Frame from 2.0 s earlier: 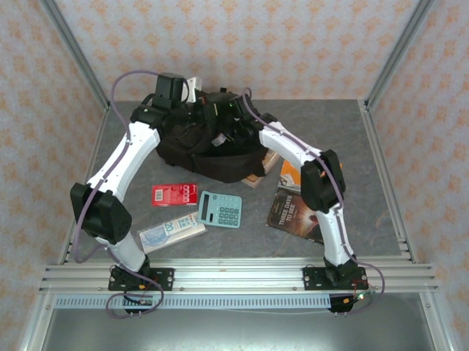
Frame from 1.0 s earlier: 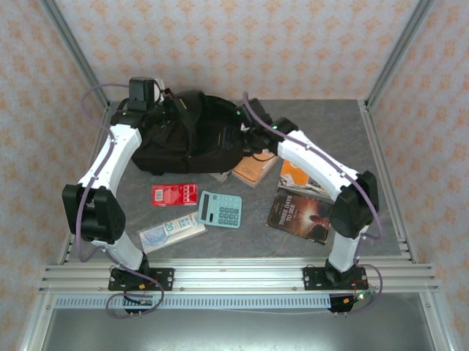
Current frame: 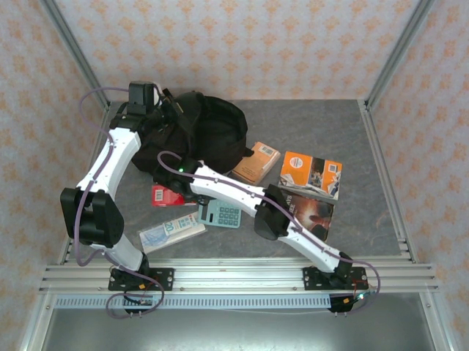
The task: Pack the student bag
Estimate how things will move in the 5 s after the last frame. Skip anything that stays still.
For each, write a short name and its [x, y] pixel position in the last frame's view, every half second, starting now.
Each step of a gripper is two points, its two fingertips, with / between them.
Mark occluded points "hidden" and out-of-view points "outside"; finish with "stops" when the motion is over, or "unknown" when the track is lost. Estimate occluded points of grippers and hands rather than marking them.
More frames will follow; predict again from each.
black backpack: [190, 135] [190, 135] [190, 135] [190, 135] [190, 135] [190, 135] [190, 135] [193, 136] [198, 143] stops
teal calculator: [220, 210] [220, 210] [226, 210] [232, 211] [235, 210] [235, 210] [234, 198] [258, 159] [254, 115] [228, 125] hidden
left gripper: [178, 105]/[180, 109] [178, 105]/[180, 110] [177, 105]/[179, 110] [177, 105]/[179, 110] [177, 105]/[179, 110] [176, 105]/[178, 110] [178, 104]/[180, 108] [190, 101]/[192, 105] [197, 108]/[198, 113] stops
right gripper: [183, 196]/[186, 203] [192, 205]/[193, 211] [203, 208]/[203, 214] [212, 207]/[212, 214] [218, 207]/[218, 214] [219, 208]/[219, 214] [224, 198]/[224, 203] [253, 159]/[255, 164] [250, 117]/[253, 122] [230, 120]/[232, 124] [218, 125]/[221, 130]

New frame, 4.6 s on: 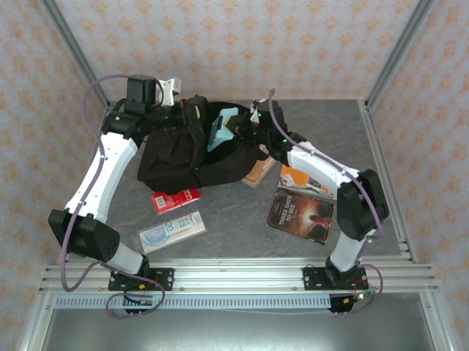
black backpack: [199, 146] [197, 143] [195, 140] [194, 137] [195, 137] [189, 130] [183, 125] stops
left gripper: [196, 109]/[197, 113] [198, 106]/[198, 110] [199, 103]/[200, 107] [198, 100]/[199, 105] [187, 101]/[188, 105] [182, 93]/[183, 98] [184, 88]/[187, 96] [167, 119]/[172, 130] [156, 180]/[163, 190] [160, 209]/[168, 218] [168, 213]/[165, 228]
right gripper: [225, 123]/[228, 127] [216, 126]/[219, 131] [207, 129]/[210, 135] [201, 130]/[203, 137] [208, 123]/[208, 134] [213, 132]/[212, 144] [219, 161]/[220, 173] [225, 182]/[227, 195] [227, 193]/[229, 206] [228, 198]/[230, 211] [226, 200]/[228, 213]

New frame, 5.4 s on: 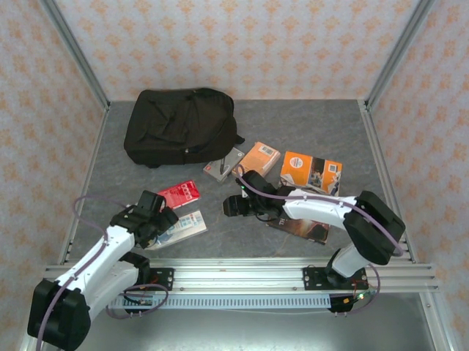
clear ruler set packet: [173, 231] [174, 231] [234, 217] [234, 214] [234, 214] [232, 219] [225, 223] stops
left gripper: [176, 217]/[157, 241] [185, 221]/[173, 235] [217, 201]/[195, 219] [216, 206]/[196, 222] [220, 204]/[195, 225] [221, 203]/[193, 223] [218, 187]/[196, 209] [209, 199]/[188, 219] [203, 208]/[185, 226] [204, 209]/[186, 227] [202, 213]/[188, 228]
right gripper: [224, 202]/[224, 214] [222, 201]/[223, 214] [227, 198]/[227, 210] [242, 189]/[241, 201] [244, 189]/[243, 201] [235, 200]/[234, 211] [225, 212]/[240, 219] [223, 207]/[233, 217] [224, 205]/[228, 214] stops

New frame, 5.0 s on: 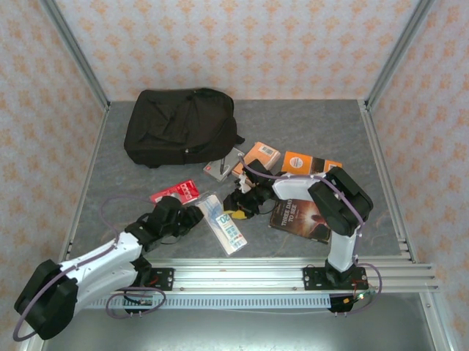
clear ruler set packet: [221, 223] [218, 223] [218, 222] [216, 222] [219, 219] [226, 190] [222, 189] [216, 194] [211, 188] [199, 175] [203, 169]
left gripper: [202, 213]/[188, 228] [206, 216]/[196, 230] [206, 216]/[196, 229] [206, 216]/[196, 229] [209, 201]/[202, 215] [213, 182]/[214, 192] [214, 169]/[215, 177] [212, 159]/[211, 165] [199, 157]/[197, 162] [178, 149]/[177, 154] [180, 146]/[180, 151]
right gripper: [224, 205]/[225, 212] [222, 204]/[224, 212] [221, 204]/[223, 212] [216, 203]/[217, 211] [215, 204]/[216, 210] [227, 180]/[230, 184] [224, 178]/[226, 182] [220, 181]/[225, 187] [237, 171]/[250, 187] [239, 167]/[252, 192] [219, 169]/[232, 192]

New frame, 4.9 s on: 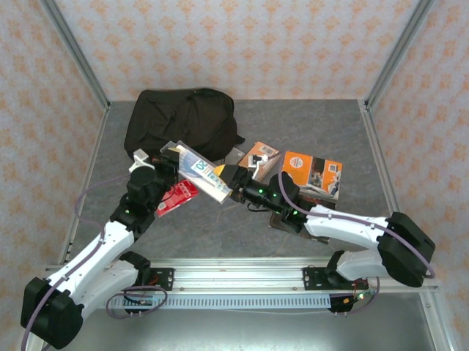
black backpack: [182, 127] [182, 127] [182, 127] [182, 127] [182, 127] [182, 127] [193, 133] [202, 138] [199, 139] [194, 136] [192, 136]
clear ruler set packet: [199, 171] [222, 160] [252, 151] [295, 153] [289, 155] [282, 156] [255, 141] [232, 131] [228, 139] [211, 136] [199, 136]
left gripper: [179, 149]/[177, 154] [184, 132]/[188, 138] [197, 116]/[204, 124] [236, 108]/[233, 119] [233, 107]/[231, 116] [231, 106]/[229, 114] [218, 103]/[216, 110] [206, 100]/[204, 108] [205, 101]/[204, 109] [203, 100]/[202, 108] [199, 99]/[198, 107]
right gripper: [214, 170]/[229, 195] [237, 164]/[245, 178] [264, 160]/[267, 166] [298, 166]/[299, 174] [292, 166]/[293, 174] [286, 166]/[287, 174] [263, 147]/[265, 153] [243, 130]/[245, 135] [238, 133]/[241, 139] [215, 125]/[216, 135] [206, 117]/[204, 128]

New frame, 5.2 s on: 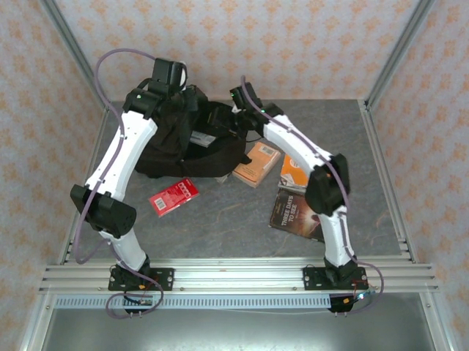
red packet with barcode: [174, 197] [174, 197] [174, 197] [174, 197] [175, 197] [180, 198] [184, 198] [190, 195] [189, 193] [188, 191] [179, 184]
left gripper: [197, 98]/[196, 106] [207, 100]/[208, 115] [174, 143]/[169, 157] [162, 176]/[146, 196] [166, 180]/[152, 198] [173, 185]/[160, 204] [180, 189]/[168, 210] [187, 190]/[175, 209] [187, 191]/[177, 206] [186, 193]/[181, 201] [177, 189]/[174, 194]
right gripper: [211, 113]/[208, 123] [235, 140]/[233, 151] [240, 166]/[239, 179] [231, 184]/[231, 196] [226, 189]/[227, 201] [217, 191]/[218, 202] [207, 193]/[210, 203] [199, 190]/[202, 199] [196, 189]/[199, 197] [196, 189]/[199, 197] [208, 178]/[207, 189]

